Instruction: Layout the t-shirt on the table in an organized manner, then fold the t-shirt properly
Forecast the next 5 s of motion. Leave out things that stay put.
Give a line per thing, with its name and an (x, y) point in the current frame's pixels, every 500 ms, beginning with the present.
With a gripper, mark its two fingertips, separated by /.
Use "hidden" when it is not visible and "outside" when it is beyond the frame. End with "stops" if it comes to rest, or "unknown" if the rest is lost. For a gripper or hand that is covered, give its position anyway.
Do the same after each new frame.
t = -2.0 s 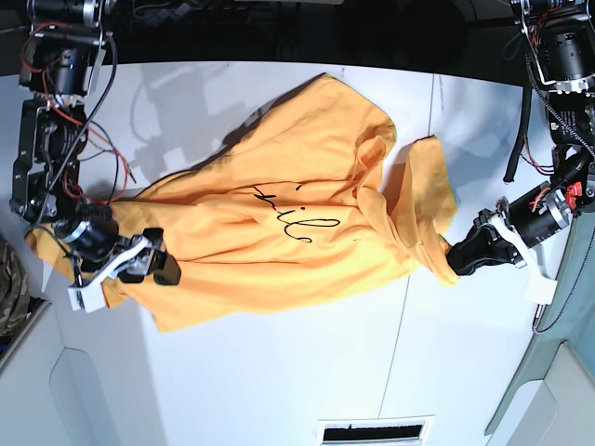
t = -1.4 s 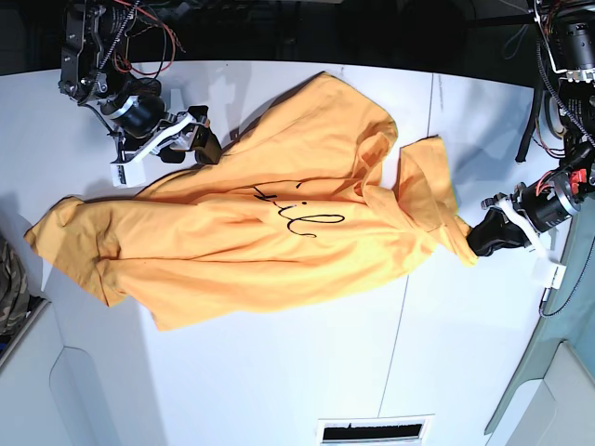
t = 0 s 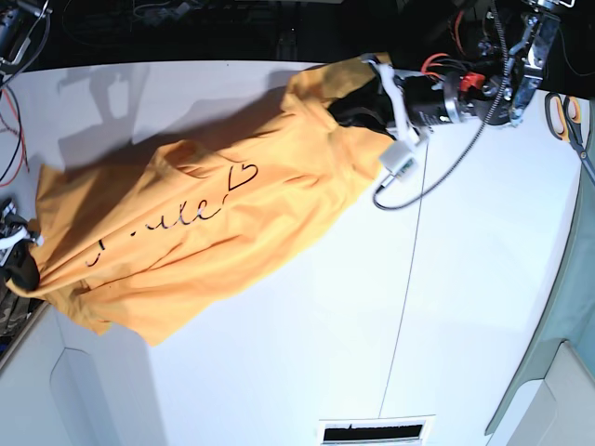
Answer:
orange t-shirt: (206, 210) (205, 246) (294, 228) (294, 228) (294, 228) (294, 228) (294, 228) (293, 228) (290, 229) (274, 242) (228, 348)
robot's left gripper: (330, 117)/(328, 115) (189, 58)/(188, 56) (202, 82)/(201, 80) (209, 94)/(192, 66) (304, 189)/(281, 164) (359, 254)/(334, 239) (387, 282)/(363, 262) (382, 260)/(366, 247) (375, 273)/(373, 272) (371, 295)/(369, 294) (394, 404)/(392, 402)
robot's right gripper: (39, 283)/(38, 283) (212, 428)/(210, 429) (388, 317)/(357, 337) (288, 301)/(258, 303) (221, 175)/(192, 182) (222, 122)/(194, 129) (221, 123)/(193, 130) (221, 122)/(193, 130) (217, 126)/(216, 126) (173, 183)/(171, 183) (60, 354)/(58, 354)

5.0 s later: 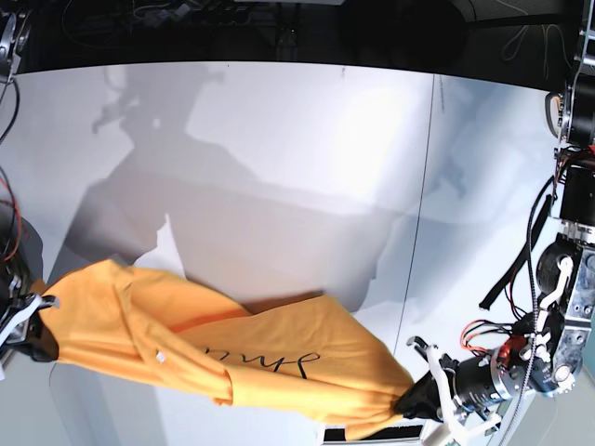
orange t-shirt: (228, 348) (223, 282) (235, 226) (235, 215) (234, 215) (234, 215) (234, 215) (236, 212) (238, 200) stops
robot's left gripper: (394, 404)/(392, 402) (398, 262)/(397, 260) (402, 192)/(387, 175) (405, 255)/(382, 238) (406, 244)/(381, 228) (412, 240)/(387, 224) (417, 253)/(391, 239) (461, 274)/(435, 268) (459, 271)/(434, 265) (411, 237)/(389, 231) (388, 202)/(363, 196)
robot's right gripper: (60, 354)/(58, 354) (79, 261)/(78, 261) (146, 161)/(125, 165) (105, 237)/(84, 236) (211, 230)/(191, 232) (286, 190)/(263, 201) (283, 195)/(283, 195) (335, 179)/(335, 180) (367, 104)/(352, 122) (240, 248)/(220, 256) (167, 266)/(148, 268)

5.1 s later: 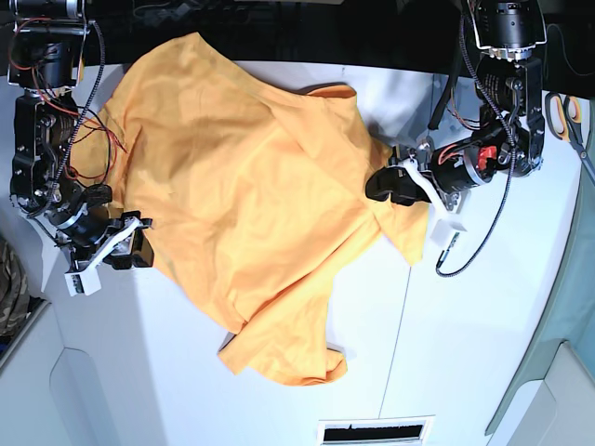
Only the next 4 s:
orange t-shirt: (238, 197) (237, 196) (238, 199) (240, 206) (240, 207) (241, 205) (203, 219) (195, 221) (193, 221)
robot's left gripper: (389, 202)/(364, 196) (351, 175)/(349, 174) (370, 184)/(369, 183) (433, 200)/(431, 199) (427, 189)/(425, 188) (423, 178)/(422, 177) (449, 194)/(447, 194) (433, 162)/(417, 149) (411, 66)/(393, 52)
robot's right gripper: (157, 268)/(139, 270) (130, 256)/(104, 255) (96, 228)/(95, 227) (43, 233)/(43, 233) (116, 307)/(95, 302) (167, 263)/(166, 263) (66, 273)/(66, 273) (24, 267)/(10, 254) (1, 133)/(0, 133)

